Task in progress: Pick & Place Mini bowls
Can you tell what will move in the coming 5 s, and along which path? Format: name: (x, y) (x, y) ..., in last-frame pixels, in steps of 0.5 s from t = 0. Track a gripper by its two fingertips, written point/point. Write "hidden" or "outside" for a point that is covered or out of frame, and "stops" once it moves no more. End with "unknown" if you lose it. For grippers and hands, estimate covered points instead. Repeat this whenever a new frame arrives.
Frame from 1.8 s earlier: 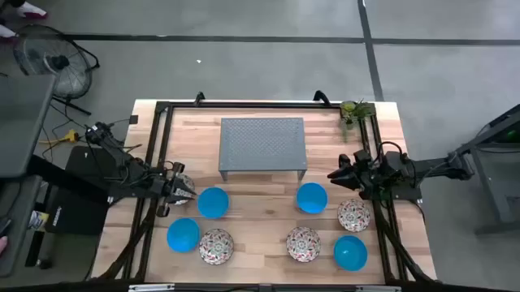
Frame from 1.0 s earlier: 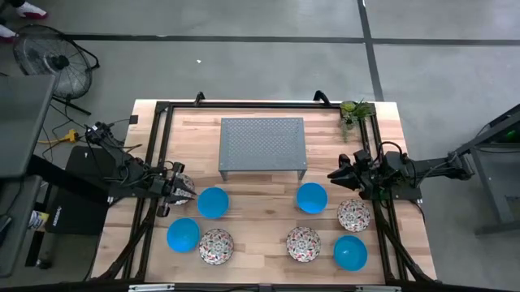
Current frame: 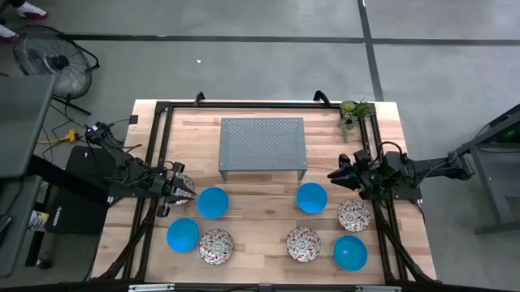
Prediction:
robot's right gripper: (330, 181)/(327, 177) (330, 181)/(327, 177) (330, 181)/(327, 177) (329, 180)/(327, 176) (333, 179)/(332, 175) (331, 175)/(333, 172) (324, 181)/(329, 179) (323, 188)/(327, 185) (333, 203)/(338, 200) (337, 210)/(343, 209) (334, 216)/(339, 215)

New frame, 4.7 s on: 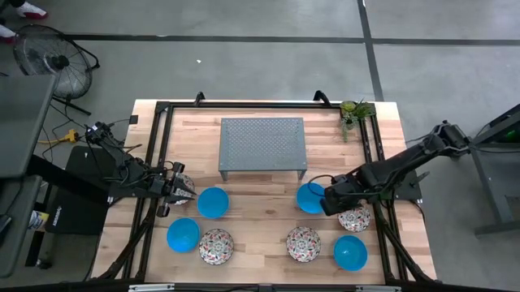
floral patterned bowl: (354, 215) (355, 214) (356, 212) (357, 210) (357, 204) (357, 201) hidden (343, 151) (331, 144) (310, 142) (298, 139)
robot's right gripper: (337, 213)/(342, 211) (334, 216)/(339, 215) (335, 217)/(339, 215) (340, 217)/(340, 216) (345, 209)/(345, 209) (346, 208)/(346, 208) (350, 190)/(350, 190) (347, 173)/(347, 173) (340, 156)/(340, 156) (323, 152)/(323, 152) (311, 150)/(311, 150)

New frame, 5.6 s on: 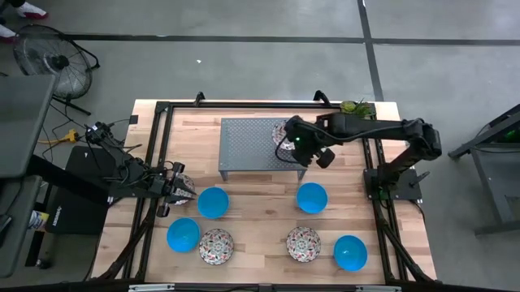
robot's right gripper: (299, 146)/(299, 146) (296, 150)/(296, 150) (295, 151)/(295, 151) (295, 151)/(295, 151) (296, 149)/(296, 149) (298, 149)/(295, 146) (299, 148)/(295, 142) (306, 144)/(304, 135) (320, 163)/(321, 155) (330, 178)/(333, 170) (336, 191)/(341, 184)

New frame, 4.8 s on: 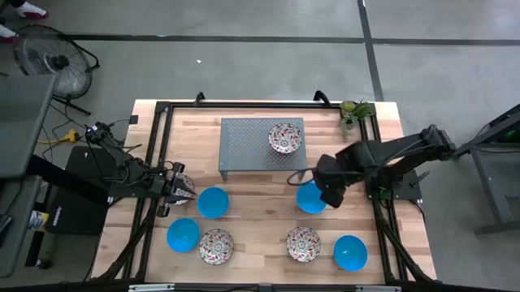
blue bowl: (350, 252) (350, 252) (350, 252) (350, 252) (350, 252) (350, 252) (350, 252) (351, 250) (356, 246) (361, 230) (356, 217)
robot's right gripper: (334, 186)/(338, 179) (340, 205)/(346, 199) (346, 235)/(352, 230) (336, 256)/(343, 252) (333, 258)/(340, 255) (332, 258)/(340, 255) (331, 259)/(338, 256) (338, 254)/(339, 254) (345, 257)/(345, 257) (353, 244)/(353, 244) (356, 232)/(356, 232)

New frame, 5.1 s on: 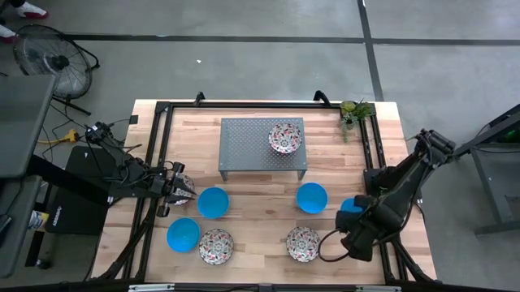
blue bowl: (355, 214) (343, 202) (322, 181) (302, 169) (292, 165) (275, 167) (267, 166) (262, 159) (256, 153) (251, 144) (239, 138)
robot's left gripper: (195, 196)/(194, 200) (195, 196)/(194, 200) (195, 196)/(194, 200) (196, 193)/(195, 197) (196, 181)/(196, 185) (192, 167)/(191, 177) (200, 171)/(200, 184) (210, 174)/(211, 188) (207, 168)/(208, 182) (206, 166)/(208, 179) (206, 164)/(208, 177)
robot's right gripper: (355, 231)/(355, 231) (343, 219)/(343, 219) (321, 196)/(321, 196) (302, 187)/(302, 187) (296, 183)/(296, 183) (277, 188)/(277, 188) (274, 180)/(274, 180) (271, 177)/(271, 177) (260, 171)/(260, 171) (250, 156)/(250, 156) (235, 159)/(235, 159)

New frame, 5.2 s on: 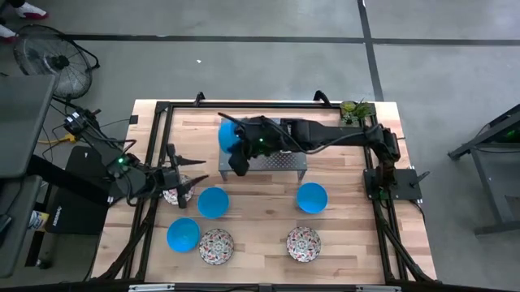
blue bowl: (233, 136) (225, 129) (217, 121) (216, 112) (217, 103) (217, 99) (218, 101) (217, 103) (216, 104) (215, 110) (214, 110)
robot's left gripper: (206, 162)/(209, 174) (196, 143)/(203, 153) (201, 135)/(210, 144) (204, 125)/(213, 134) (203, 112)/(214, 122) (201, 105)/(212, 113) (199, 103)/(209, 111) (197, 102)/(202, 106) (197, 103)/(197, 103) (196, 102)/(196, 102) (192, 100)/(192, 100)
robot's right gripper: (227, 150)/(227, 150) (216, 132)/(216, 132) (204, 134)/(204, 134) (209, 123)/(209, 123) (210, 114)/(210, 114) (208, 113)/(208, 113) (206, 117)/(206, 117) (204, 122)/(204, 122) (203, 126)/(203, 126) (198, 135)/(202, 130) (197, 150)/(203, 142)

